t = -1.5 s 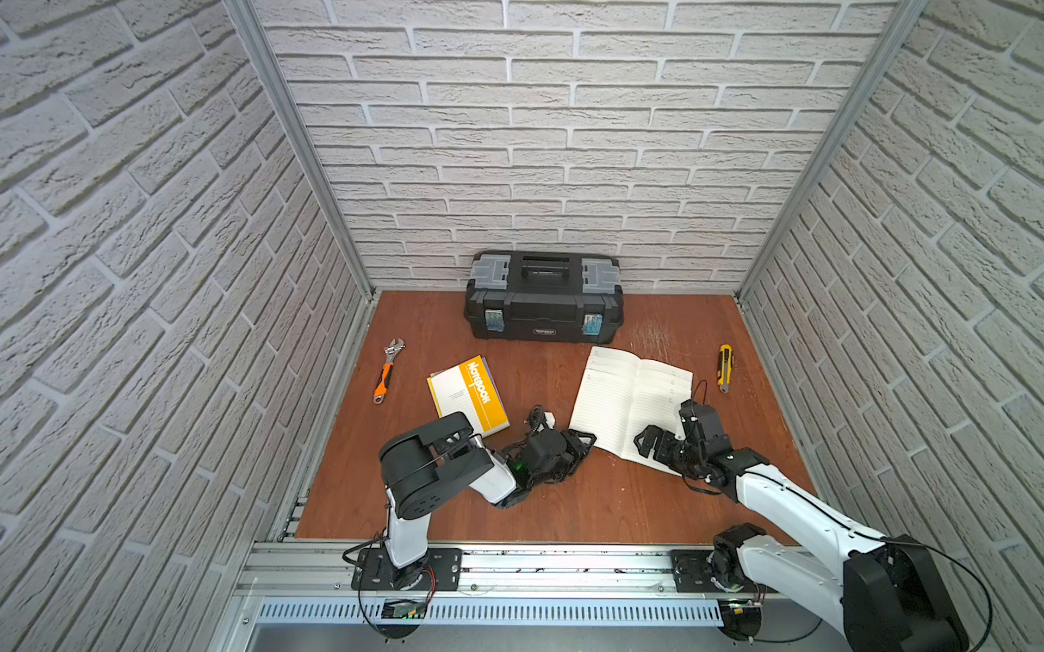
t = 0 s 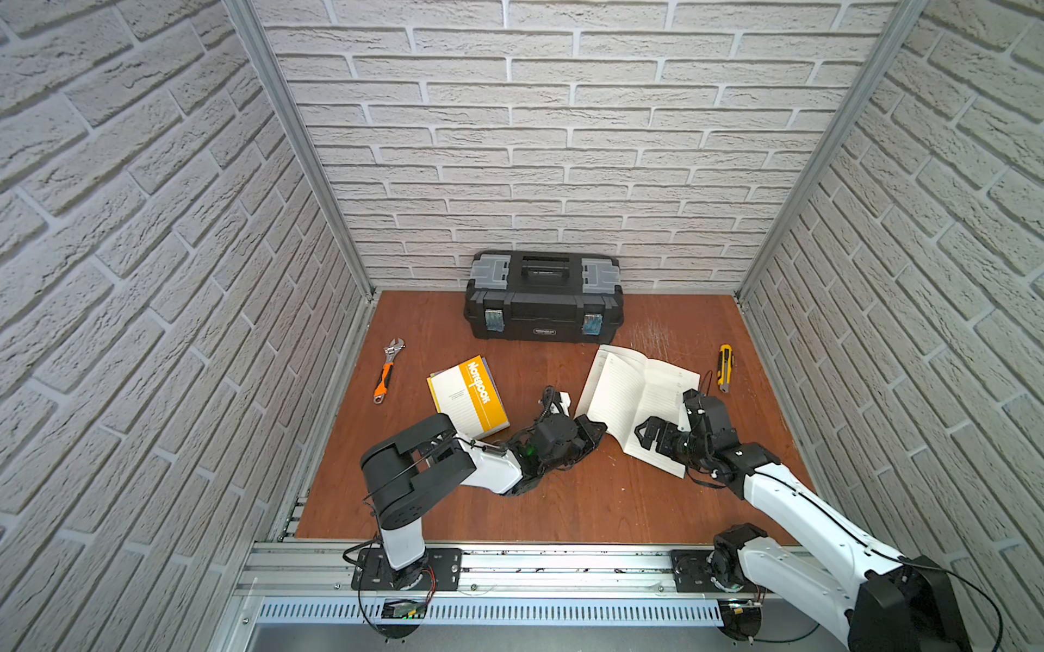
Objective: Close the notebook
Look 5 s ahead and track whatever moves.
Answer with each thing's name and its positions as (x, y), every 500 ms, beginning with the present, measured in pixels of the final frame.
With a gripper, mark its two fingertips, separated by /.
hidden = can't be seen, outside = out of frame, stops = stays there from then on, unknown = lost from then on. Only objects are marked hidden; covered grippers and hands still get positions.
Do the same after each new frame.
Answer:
white and orange notebook: (636, 409) (610, 411) (585, 413) (560, 417) (539, 417) (536, 417) (543, 417) (540, 419) (532, 422) (524, 425) (523, 425)
robot's left gripper: (606, 427)/(606, 427) (607, 418)/(607, 418) (560, 413)/(560, 413) (527, 431)/(527, 431) (507, 443)/(507, 443) (507, 442)/(507, 442) (522, 435)/(526, 434) (546, 431)/(562, 432) (520, 409)/(523, 410) (475, 431)/(478, 430) (461, 434)/(479, 427)
robot's right gripper: (637, 430)/(671, 445) (636, 429)/(670, 444) (629, 423)/(661, 437) (575, 405)/(603, 412) (547, 408)/(574, 415) (536, 413)/(562, 420) stops

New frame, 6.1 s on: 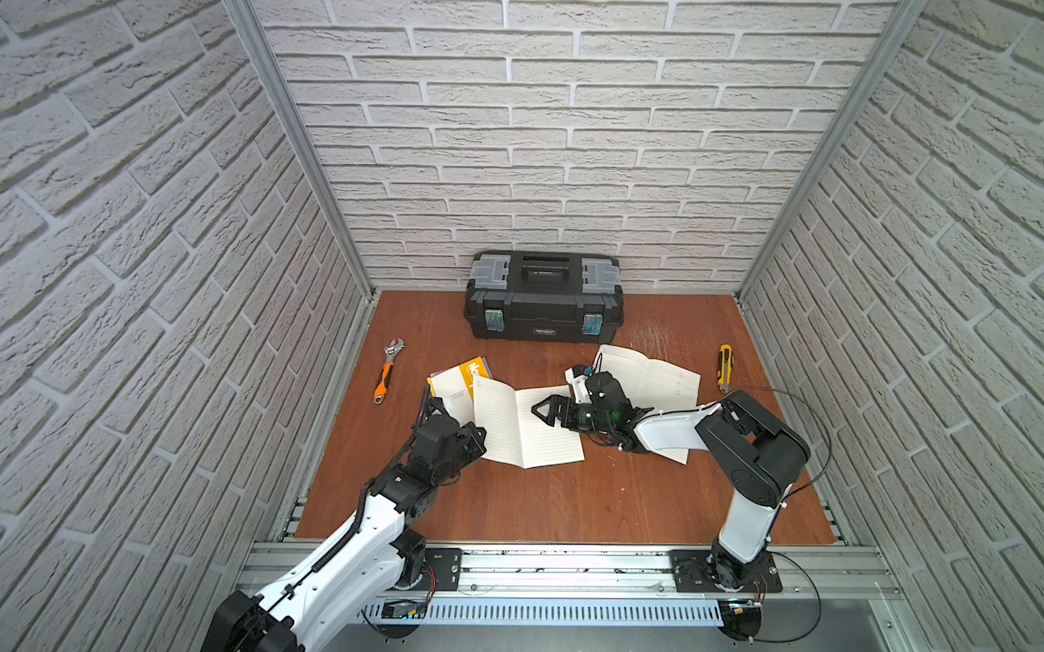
white and orange notebook: (525, 424) (532, 424) (536, 424) (541, 424) stops
robot's left gripper: (483, 431)/(483, 431) (490, 418)/(490, 418) (508, 419)/(508, 419) (506, 418)/(506, 418) (537, 420)/(554, 419) (542, 425)/(556, 426) (549, 416)/(563, 418) (566, 412)/(578, 415) (563, 418)/(575, 420) (545, 438)/(558, 438) (545, 422)/(558, 422)
robot's right gripper: (532, 410)/(557, 417) (532, 400)/(554, 405) (540, 408)/(565, 413) (538, 412)/(563, 417) (537, 410)/(561, 415) (543, 411)/(569, 417) (551, 400)/(581, 404) (569, 391)/(604, 390) (563, 386)/(597, 387) (556, 369)/(586, 371) (533, 385)/(556, 393)

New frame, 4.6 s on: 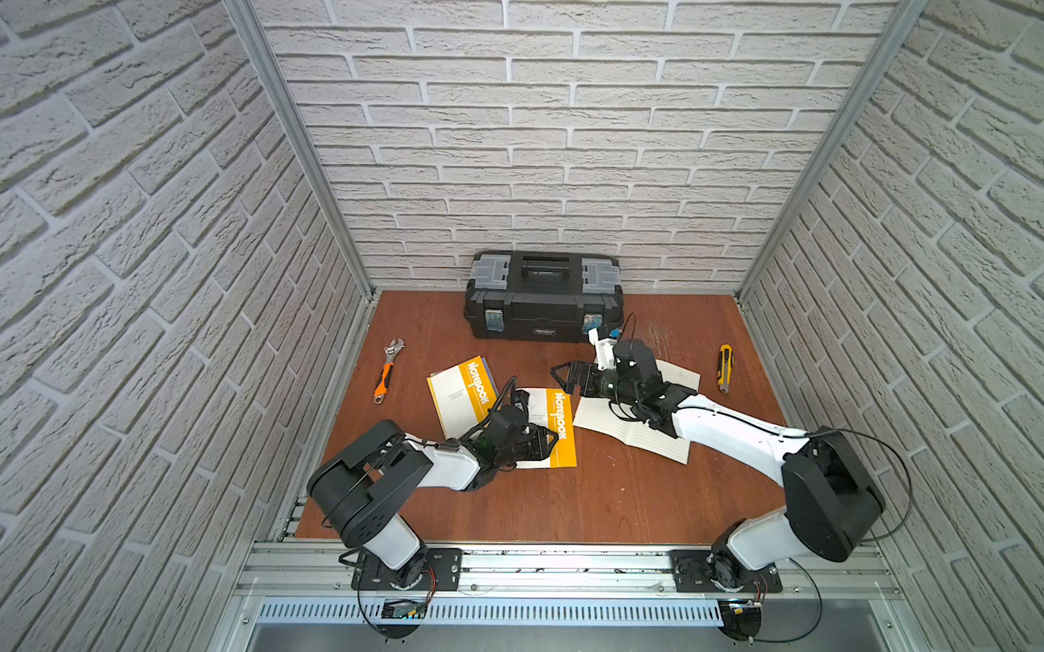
white and orange notebook: (545, 429) (545, 429) (545, 429) (545, 429) (545, 429) (545, 429) (545, 428) (545, 427) (546, 422) (542, 407) (511, 394)
robot's left gripper: (545, 438)/(558, 438) (542, 424)/(556, 423) (521, 431)/(538, 429) (515, 444)/(530, 437) (508, 446)/(523, 439) (516, 447)/(527, 441) (529, 441)/(534, 437) (533, 439)/(534, 439) (535, 437)/(535, 437) (536, 411)/(537, 411) (502, 404)/(502, 404)
robot's right gripper: (551, 371)/(579, 374) (531, 389)/(554, 397) (534, 397)/(556, 406) (535, 402)/(558, 411) (535, 405)/(558, 414) (535, 406)/(557, 414) (534, 405)/(555, 414) (533, 406)/(555, 414) (535, 406)/(557, 414) (541, 393)/(565, 396) (541, 395)/(565, 399)

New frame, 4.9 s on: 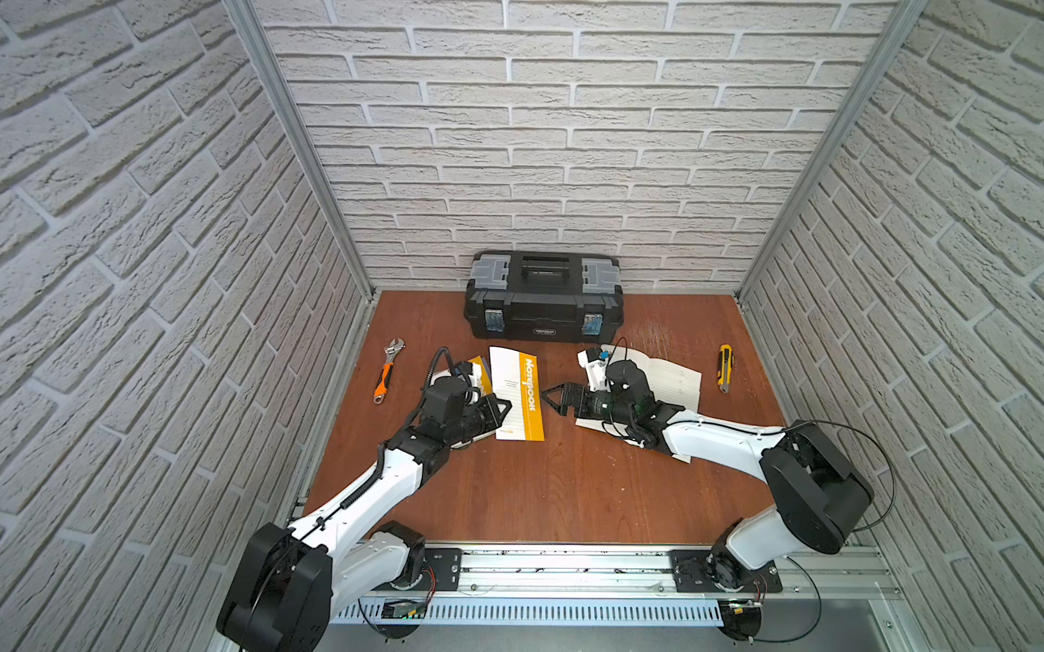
white and orange notebook: (517, 394) (485, 394) (479, 397) (473, 399) stops
robot's left gripper: (509, 405)/(509, 405) (480, 405)/(480, 404) (469, 404)/(469, 404) (466, 407)/(466, 407) (464, 412)/(464, 412) (462, 414)/(462, 414) (462, 415)/(462, 415) (462, 413)/(462, 413) (462, 413)/(463, 413) (443, 409)/(455, 400) (432, 421)/(445, 411)
robot's right gripper: (542, 395)/(566, 399) (540, 401)/(564, 406) (538, 399)/(561, 403) (535, 401)/(558, 406) (514, 398)/(535, 401) (480, 390)/(497, 395) (467, 388)/(483, 393) (469, 393)/(487, 400) stops

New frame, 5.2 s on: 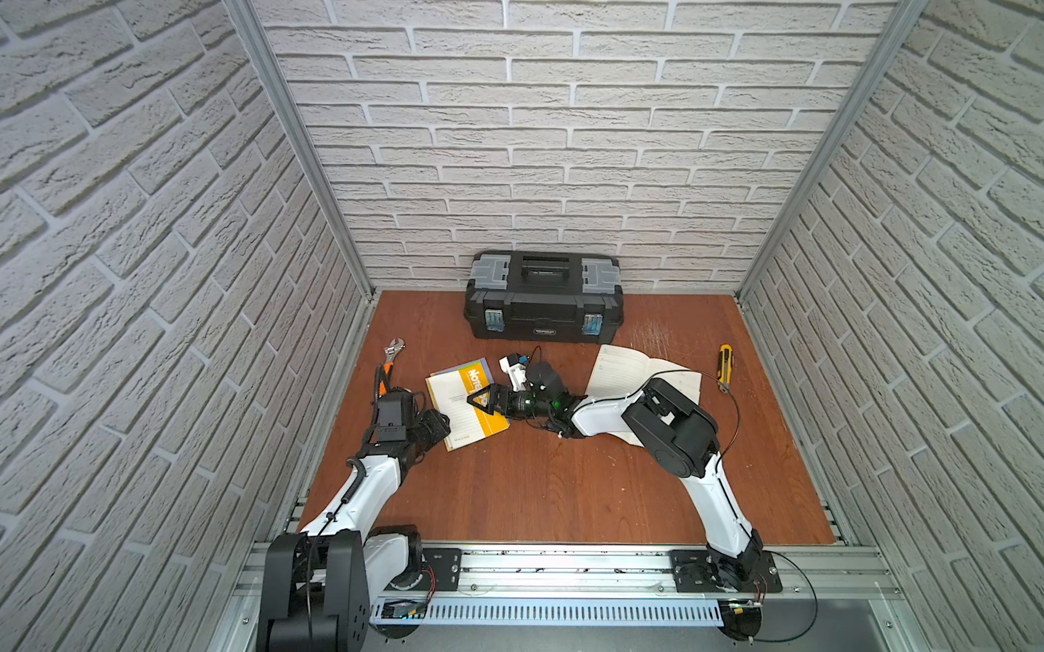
robot's left gripper: (435, 429)/(447, 419) (439, 431)/(452, 420) (442, 424)/(454, 414) (443, 416)/(455, 406) (441, 419)/(454, 409) (453, 409)/(466, 400) (517, 411)/(531, 406) (558, 419)/(569, 414) (565, 424)/(575, 418) (578, 428)/(586, 421) (591, 428)/(597, 421)
robot's right gripper: (470, 398)/(491, 403) (471, 398)/(491, 403) (471, 398)/(491, 403) (471, 398)/(492, 403) (471, 398)/(492, 403) (473, 392)/(495, 396) (554, 359)/(580, 363) (626, 397)/(655, 410) (630, 409)/(660, 424) (634, 416)/(666, 432) (634, 421)/(666, 438)

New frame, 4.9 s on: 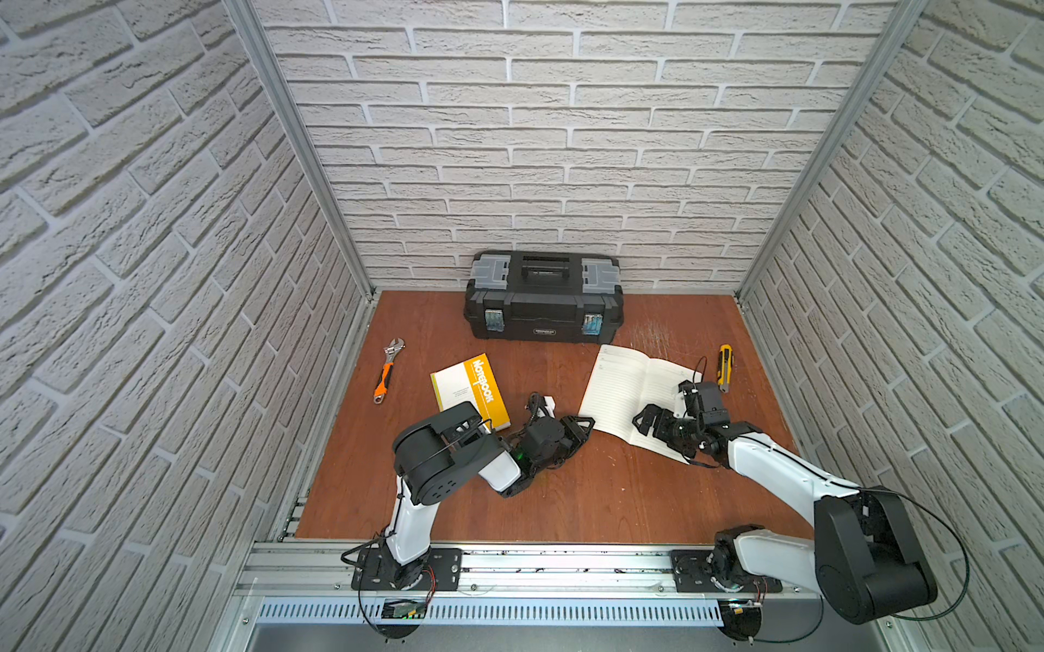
notebook with white pages: (638, 403) (638, 403) (638, 403) (639, 403) (642, 404) (646, 406) (648, 407) (647, 404) (628, 401) (585, 404) (559, 406)
robot's left gripper: (588, 429)/(594, 421) (596, 431)/(602, 423) (595, 434)/(601, 426) (602, 424)/(602, 424) (607, 424)/(607, 424) (615, 422)/(615, 422) (620, 418)/(620, 418) (624, 404)/(624, 403) (606, 383)/(606, 383) (555, 416)/(555, 416) (532, 426)/(532, 426)
robot's right gripper: (635, 421)/(666, 437) (634, 423)/(666, 439) (634, 423)/(665, 439) (633, 422)/(663, 439) (632, 421)/(663, 437) (637, 409)/(668, 425) (637, 410)/(668, 426) (637, 410)/(668, 426) (637, 408)/(668, 423) (626, 398)/(653, 411) (568, 399)/(595, 407)

